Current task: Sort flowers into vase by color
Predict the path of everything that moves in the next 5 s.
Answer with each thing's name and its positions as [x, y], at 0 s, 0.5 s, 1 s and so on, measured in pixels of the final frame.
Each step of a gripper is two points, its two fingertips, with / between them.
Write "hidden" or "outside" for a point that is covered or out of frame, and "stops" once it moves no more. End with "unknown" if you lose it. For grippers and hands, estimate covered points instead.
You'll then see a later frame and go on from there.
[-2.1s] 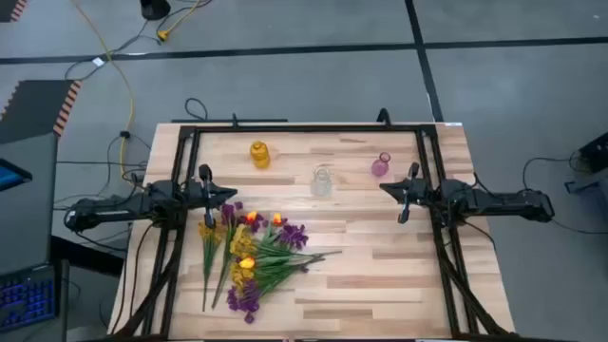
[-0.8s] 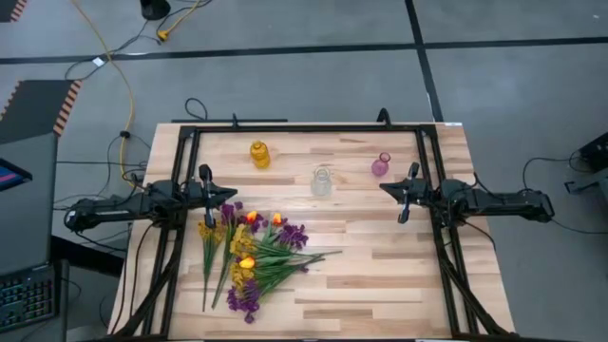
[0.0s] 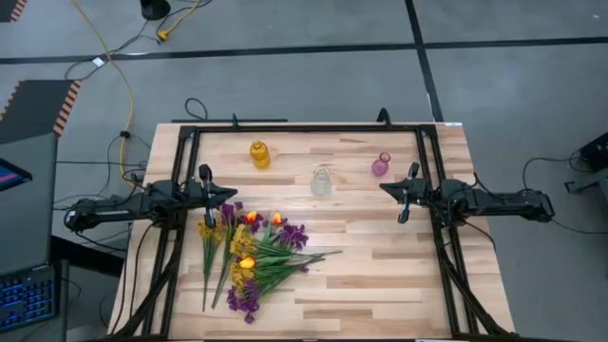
robot's left gripper: [237, 192]/[237, 192] [237, 192]/[237, 192] [237, 192]/[237, 192] [237, 192]/[237, 192] [236, 185]/[237, 193] [235, 180]/[236, 193] [244, 181]/[245, 197] [257, 207]/[255, 223] [263, 228]/[261, 243] [264, 237]/[263, 252] [262, 244]/[261, 249]

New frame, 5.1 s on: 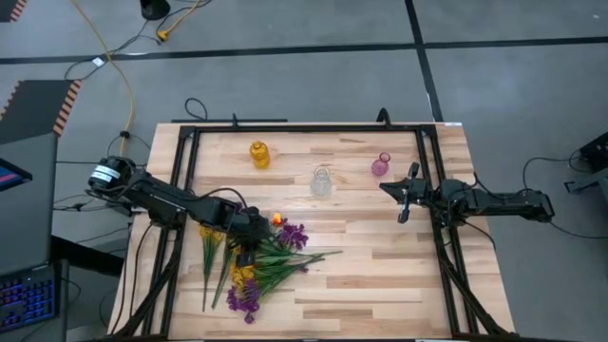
yellow flower bunch: [262, 248] [263, 245] [263, 234] [269, 218] [285, 208] [293, 206] stops
yellow-orange tulip: [280, 259] [281, 257] [283, 255] [290, 250] [303, 247] [312, 249] stops
robot's left gripper: [262, 245]/[261, 248] [261, 244]/[261, 245] [264, 233]/[264, 233] [268, 214]/[268, 214] [285, 206]/[285, 206] [292, 204]/[292, 204] stops
robot's right gripper: [379, 187]/[380, 185] [380, 186]/[380, 183] [379, 190]/[382, 178] [379, 193]/[381, 182] [383, 190]/[383, 178] [379, 189]/[379, 178] [367, 193]/[367, 183] [344, 199]/[344, 187] [323, 213]/[323, 200] [314, 221]/[315, 207] [311, 224]/[311, 210]

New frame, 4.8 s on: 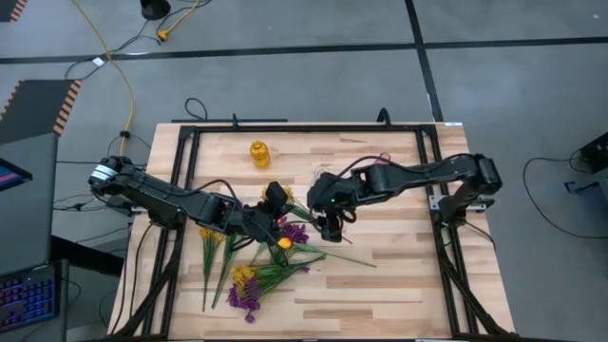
yellow flower bunch: [293, 206] [292, 206] [289, 201] [287, 197] [284, 193] [277, 192] [271, 191] [270, 191] [276, 181] [300, 166] [327, 156]
yellow-orange tulip: [313, 251] [313, 251] [313, 249] [312, 247] [311, 244] [306, 236] [301, 228] stops
purple flower bunch: [260, 288] [260, 288] [262, 284] [264, 280] [266, 276] [268, 273] [270, 270] stops
yellow flower bunch: [260, 272] [260, 272] [261, 269] [262, 266] [263, 263] [264, 261] stops
robot's left gripper: [292, 207]/[292, 207] [293, 207]/[293, 207] [294, 206]/[293, 207] [289, 190]/[289, 198] [281, 204]/[285, 213] [273, 227]/[277, 236] [276, 226]/[279, 234] [277, 224]/[280, 229] [275, 233]/[275, 233] [273, 240]/[274, 243] [274, 249]/[275, 258]
robot's right gripper: [311, 224]/[312, 210] [309, 227]/[310, 214] [309, 222]/[309, 219] [310, 212]/[310, 211] [305, 194]/[305, 192] [297, 192]/[297, 191] [292, 192]/[293, 190] [293, 193]/[293, 192] [297, 183]/[298, 182] [323, 173]/[323, 171] [346, 170]/[347, 169]

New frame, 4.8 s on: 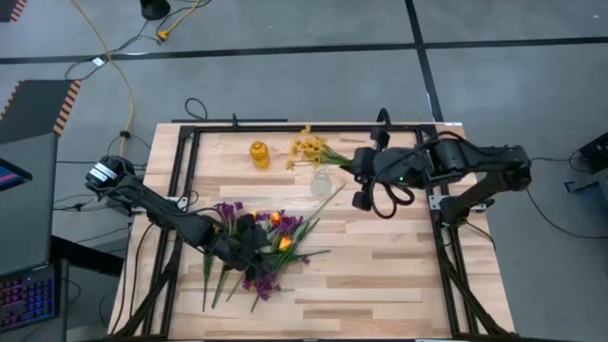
yellow flower bunch: [321, 155] [337, 158] [345, 163] [339, 169] [325, 173] [315, 175] [304, 178] [296, 178] [293, 178] stops
robot's left gripper: [272, 246]/[273, 254] [280, 249]/[281, 259] [289, 234]/[291, 243] [300, 209]/[303, 218] [306, 198]/[309, 208] [306, 186]/[311, 201] [308, 177]/[313, 194] [307, 177]/[313, 194] [306, 175]/[311, 185] [308, 180]/[309, 180] [308, 179]/[308, 179]
robot's right gripper: [341, 167]/[341, 165] [355, 175]/[356, 173] [356, 178]/[356, 176] [339, 182]/[339, 181] [324, 184]/[324, 182] [316, 182]/[316, 181] [307, 185]/[307, 183] [294, 183]/[295, 181] [291, 183]/[292, 181] [291, 185]/[292, 181] [295, 190]/[301, 175]

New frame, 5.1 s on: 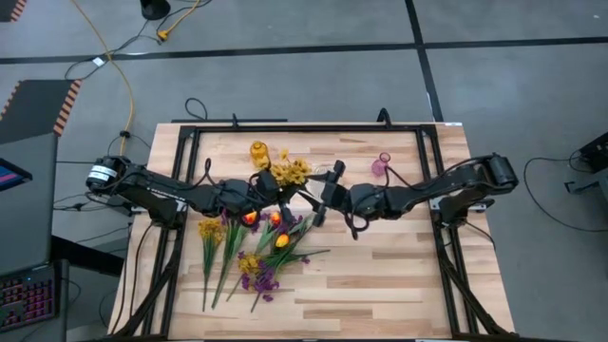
yellow flower bunch: [289, 177] [278, 168] [251, 128] [248, 120] [246, 114] [245, 120] [243, 126] stops
robot's left gripper: [307, 178]/[307, 179] [298, 164]/[298, 164] [268, 128]/[268, 128] [259, 116]/[259, 116] [258, 119]/[258, 119] [256, 126]/[256, 126] [254, 133]/[254, 133] [253, 136]/[253, 137] [251, 135]/[255, 138] [247, 137]/[255, 143] [241, 136]/[253, 146]
robot's right gripper: [298, 191]/[304, 175] [313, 191]/[319, 175] [321, 187]/[327, 170] stops

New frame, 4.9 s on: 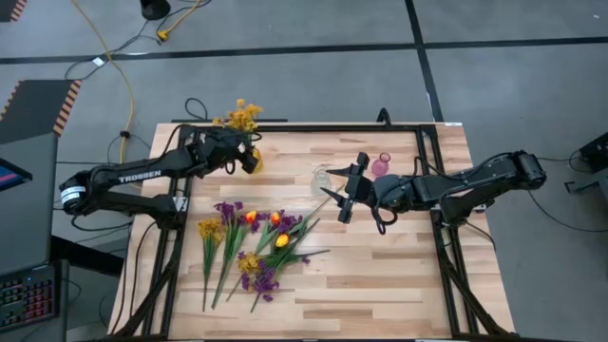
robot's left gripper: [241, 136]/[253, 146] [233, 139]/[245, 150] [232, 147]/[243, 159] [233, 165]/[242, 178] [241, 184]/[248, 200] [244, 184]/[251, 200] stops
robot's right gripper: [321, 187]/[327, 171] [321, 187]/[327, 171] [321, 187]/[327, 171] [321, 198]/[325, 181] [321, 219]/[321, 202] [304, 251]/[299, 234] [290, 270]/[283, 255] [281, 270]/[275, 256] [281, 266]/[277, 255] [281, 266]/[278, 258] [280, 262]/[279, 261]

